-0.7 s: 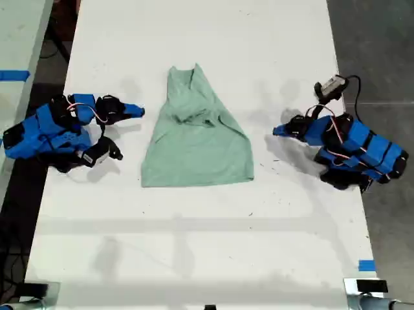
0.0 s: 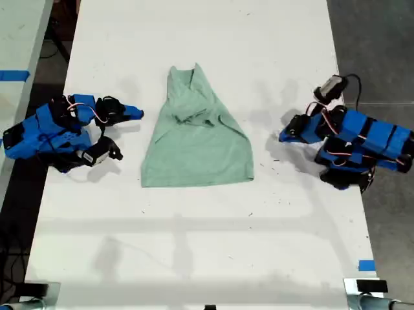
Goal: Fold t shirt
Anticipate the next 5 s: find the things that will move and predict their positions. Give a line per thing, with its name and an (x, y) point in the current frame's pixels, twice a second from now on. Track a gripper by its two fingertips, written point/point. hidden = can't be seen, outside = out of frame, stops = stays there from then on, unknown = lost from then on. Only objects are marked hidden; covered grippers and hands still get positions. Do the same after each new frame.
green t-shirt: (195, 138) (195, 138) (195, 138) (195, 138) (210, 141) (201, 138) stops
robot's right gripper: (286, 141)/(285, 140) (276, 144)/(266, 142) (263, 144)/(253, 143) (255, 146)/(247, 146) (259, 141)/(258, 141) (213, 146)/(213, 147) (204, 153)/(196, 155) (222, 140)/(215, 142) (231, 152)/(219, 154) (227, 162)/(225, 162) (218, 170)/(211, 174)

